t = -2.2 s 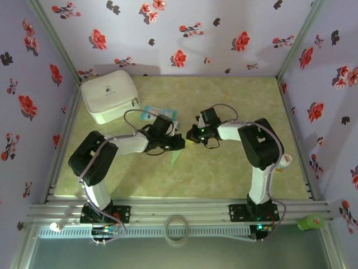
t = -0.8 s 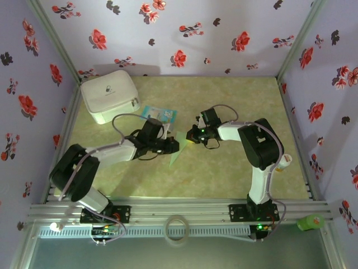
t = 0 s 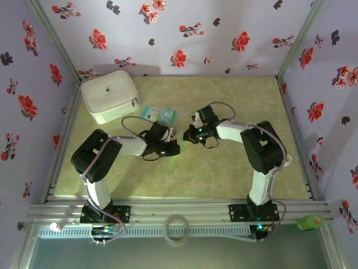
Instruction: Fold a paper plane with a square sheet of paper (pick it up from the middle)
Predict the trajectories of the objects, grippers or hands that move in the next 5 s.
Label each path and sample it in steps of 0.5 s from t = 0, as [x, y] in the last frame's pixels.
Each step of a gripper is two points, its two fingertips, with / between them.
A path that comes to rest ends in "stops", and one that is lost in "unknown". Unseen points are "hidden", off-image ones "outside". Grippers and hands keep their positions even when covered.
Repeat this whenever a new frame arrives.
green folded paper plane: [179, 145] [182, 145] [186, 146] [186, 147] [186, 147] [187, 147] [188, 147] [188, 147] [185, 145] [182, 144] [181, 144]
robot's left gripper: [180, 152]/[180, 152] [181, 152]/[181, 152] [185, 154]/[186, 153] [177, 138]/[180, 137] [177, 151]/[180, 150] [179, 153]/[182, 152] [181, 153]/[184, 152] [184, 151]/[186, 151] [181, 149]/[181, 149] stops
robot's right gripper: [184, 140]/[184, 140] [193, 137]/[193, 137] [201, 129]/[202, 130] [199, 141]/[201, 142] [196, 144]/[198, 145] [194, 145]/[197, 147] [194, 147]/[195, 149] [193, 147]/[195, 148] [191, 143]/[195, 145] [185, 140]/[189, 143] [183, 139]/[186, 141]

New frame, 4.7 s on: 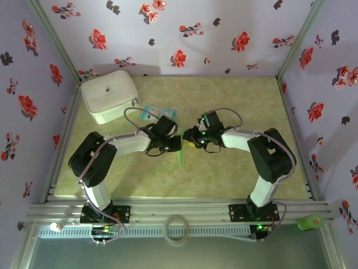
robot's left gripper: [180, 147]/[180, 147] [180, 147]/[180, 147] [180, 148]/[181, 148] [181, 149]/[182, 149] [181, 150]/[183, 150] [182, 152]/[183, 151] [178, 150]/[179, 150] [172, 147]/[173, 147] [173, 150]/[174, 150] [174, 150]/[176, 150] [176, 151]/[180, 151]
robot's right gripper: [183, 139]/[187, 142] [186, 142]/[188, 143] [188, 145]/[189, 146] [188, 146]/[188, 146] [188, 146]/[188, 146] [188, 146]/[188, 146] [188, 143]/[192, 146] [195, 140]/[199, 143] [195, 139]/[199, 142] [195, 139]/[199, 142] [198, 142]/[201, 145]

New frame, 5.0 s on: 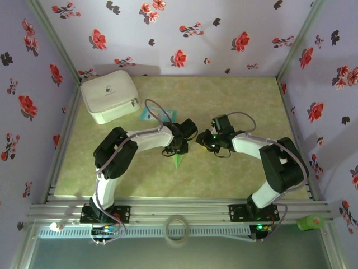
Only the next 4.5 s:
robot's left gripper: [176, 151]/[180, 151] [176, 151]/[181, 150] [176, 150]/[181, 150] [175, 148]/[182, 147] [158, 129]/[172, 129] [93, 128]/[114, 124] [103, 130]/[122, 129] [97, 127]/[116, 125] stops
robot's right gripper: [197, 142]/[201, 144] [201, 141]/[205, 144] [201, 141]/[205, 144] [203, 140]/[208, 143] [230, 116]/[242, 118] [242, 123]/[258, 126] stops

